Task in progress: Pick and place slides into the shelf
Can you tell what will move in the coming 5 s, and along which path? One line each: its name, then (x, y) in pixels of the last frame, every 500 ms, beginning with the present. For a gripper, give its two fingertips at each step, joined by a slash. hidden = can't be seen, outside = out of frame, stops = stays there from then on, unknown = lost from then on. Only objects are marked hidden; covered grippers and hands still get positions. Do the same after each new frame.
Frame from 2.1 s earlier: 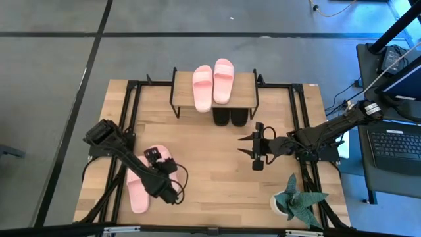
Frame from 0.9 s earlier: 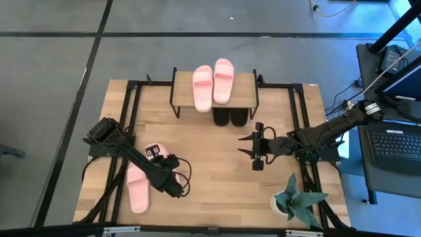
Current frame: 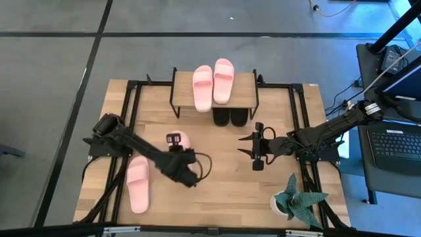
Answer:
pink slide sandal: (185, 157) (199, 149) (201, 136) (202, 128) (203, 123) stops
robot's left gripper: (179, 147)/(179, 147) (197, 138)/(197, 138) (201, 128)/(201, 128) (202, 119)/(202, 119) (204, 115)/(204, 116) (204, 115)/(204, 117) (204, 114)/(204, 116) (204, 115)/(205, 120) (207, 127)/(208, 135) (202, 138)/(202, 147) (187, 141)/(187, 149)
robot's right gripper: (238, 149)/(238, 141) (240, 149)/(241, 141) (241, 149)/(241, 141) (241, 149)/(241, 141) (241, 149)/(241, 141) (241, 149)/(241, 141) (241, 149)/(241, 141) (240, 149)/(241, 141) (240, 149)/(241, 141) (237, 152)/(237, 144) (217, 157)/(215, 149)

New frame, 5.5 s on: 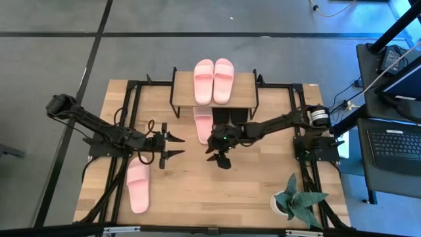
pink slide sandal: (203, 122) (203, 122) (202, 117) (201, 116) (201, 116) (202, 115) (202, 109) stops
robot's left gripper: (185, 142)/(185, 151) (185, 142)/(185, 151) (185, 143)/(185, 152) (185, 143)/(185, 152) (185, 143)/(185, 152) (185, 143)/(185, 152) (185, 143)/(185, 152) (185, 143)/(184, 152) (184, 147)/(183, 156) (182, 155)/(180, 164) (182, 156)/(180, 165)
robot's right gripper: (207, 161)/(206, 154) (205, 155)/(205, 149) (203, 144)/(203, 138) (201, 137)/(202, 131) (203, 145)/(202, 140) (204, 144)/(204, 138) (202, 133)/(203, 128) (201, 134)/(202, 129) (202, 139)/(201, 132) (226, 138)/(226, 130) (231, 141)/(230, 133)

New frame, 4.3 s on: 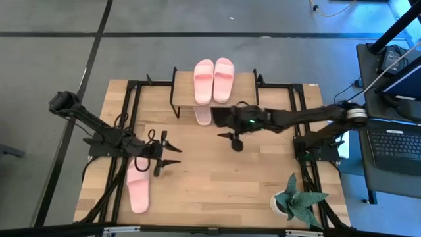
robot's left gripper: (183, 153)/(181, 161) (181, 156)/(180, 165) (182, 156)/(180, 165) (182, 156)/(180, 165) (181, 161)/(179, 170) (157, 165)/(157, 174) (144, 183)/(146, 189) (139, 181)/(140, 187) (139, 180)/(141, 186) (138, 176)/(139, 181) (134, 168)/(136, 172)
robot's right gripper: (217, 135)/(217, 128) (231, 141)/(230, 133) (230, 139)/(230, 131) (230, 139)/(230, 132) (230, 140)/(230, 132) (231, 140)/(230, 132) stops

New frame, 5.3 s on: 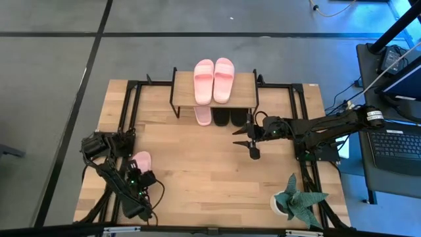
pink slide sandal: (138, 180) (159, 163) (178, 147) (185, 134) (187, 128) stops
robot's left gripper: (137, 168)/(137, 169) (157, 152)/(157, 152) (177, 136)/(177, 136) (185, 126)/(185, 126) (187, 120)/(187, 120) (187, 117)/(187, 117) (187, 116)/(189, 119) (186, 116)/(190, 122) (190, 117)/(193, 123) (187, 117)/(191, 124) (187, 119)/(192, 129)

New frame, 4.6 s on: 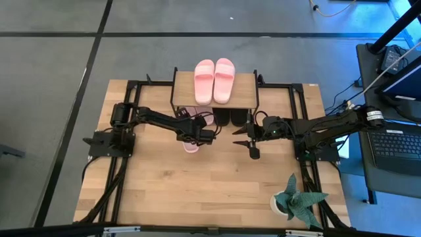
pink slide sandal: (189, 129) (189, 129) (189, 129) (189, 129) (189, 129) (189, 129) (189, 129) (189, 128) (188, 126) (187, 118) (186, 116)
robot's left gripper: (187, 117)/(191, 124) (187, 120)/(192, 130) (188, 126)/(192, 135) (186, 140)/(190, 151) (188, 156)/(187, 169) (182, 151)/(181, 164) stops
robot's right gripper: (233, 142)/(232, 134) (233, 142)/(232, 135) (233, 142)/(233, 135) (234, 148)/(233, 140) (224, 156)/(221, 148) (199, 165)/(197, 158) (190, 170)/(188, 164) (190, 159)/(190, 153) (191, 155)/(191, 149) (189, 147)/(190, 141) (188, 144)/(189, 138)

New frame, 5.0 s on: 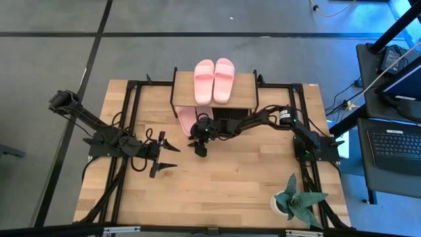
pink slide sandal: (186, 116) (186, 114) (185, 113) (185, 113) (185, 113) (185, 113) (185, 112) (185, 109) stops
robot's right gripper: (188, 144)/(189, 138) (185, 138)/(186, 132) (184, 136)/(186, 130) (187, 142)/(187, 136) (190, 142)/(189, 135) (191, 142)/(190, 136) (189, 144)/(188, 138) (187, 134)/(186, 128) (187, 132)/(186, 126) (189, 143)/(188, 136) (194, 137)/(193, 130)

